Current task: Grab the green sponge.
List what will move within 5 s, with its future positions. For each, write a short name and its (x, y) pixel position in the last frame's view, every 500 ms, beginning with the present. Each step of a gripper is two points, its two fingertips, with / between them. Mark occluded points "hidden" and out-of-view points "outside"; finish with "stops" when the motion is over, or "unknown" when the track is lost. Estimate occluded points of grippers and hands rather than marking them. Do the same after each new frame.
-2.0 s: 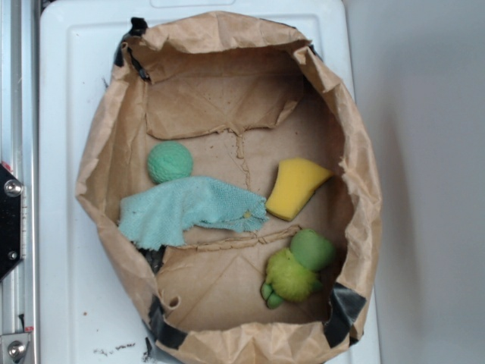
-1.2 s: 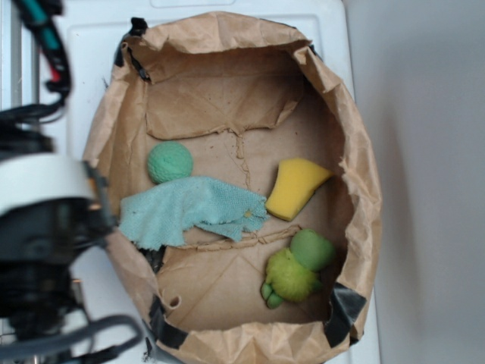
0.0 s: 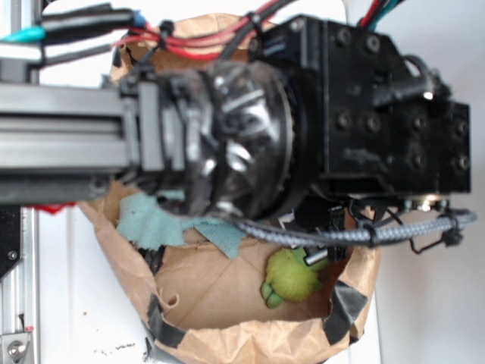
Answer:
yellow sponge with green backing: hidden hidden hidden hidden hidden (297, 187) (298, 190) (296, 190) hidden (292, 191) (285, 195)
robot's right gripper: (273, 106)/(311, 174) (274, 106)/(312, 174) (250, 121)/(293, 177) (275, 116)/(324, 165) (293, 104)/(347, 151) (296, 115)/(349, 163) (303, 144)/(355, 187) (309, 166)/(356, 205) (323, 178)/(347, 198) (318, 179)/(332, 192) (301, 160)/(316, 175)

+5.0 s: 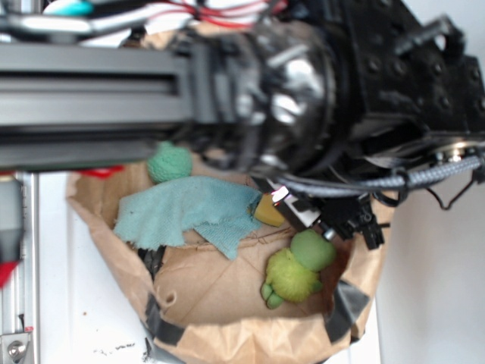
robot's right gripper: (301, 160)/(316, 175) (283, 162)/(298, 180) (285, 152)/(327, 198) (270, 148)/(322, 193) (269, 148)/(322, 193) (269, 159)/(324, 203) (283, 160)/(342, 203) (302, 166)/(363, 205) (311, 167)/(369, 204) (327, 178)/(359, 198) (334, 183)/(350, 194)

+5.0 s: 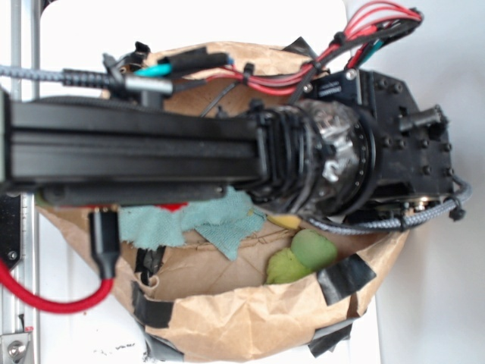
robot's right gripper: (334, 183)/(350, 194) (325, 185)/(342, 198) (323, 171)/(342, 188) (299, 162)/(345, 197) (289, 154)/(357, 204) (285, 155)/(352, 197) (264, 156)/(323, 198) (270, 149)/(326, 190) (266, 164)/(321, 204) (274, 170)/(332, 207) (283, 173)/(343, 206)

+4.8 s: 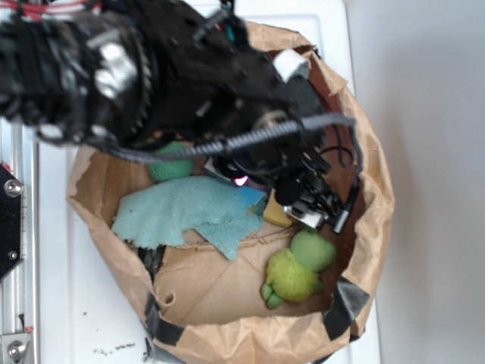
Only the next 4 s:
yellow sponge with green backing: (289, 195) (289, 195) (289, 195) (293, 194) (298, 192) (300, 192) (286, 206) (278, 224) (269, 220)
robot's right gripper: (279, 169)/(338, 204) (283, 174)/(343, 207) (282, 177)/(341, 211) (300, 177)/(360, 210) (310, 174)/(370, 205) (326, 178)/(362, 197) (321, 189)/(346, 202) (311, 216)/(335, 227) (308, 206)/(332, 218)

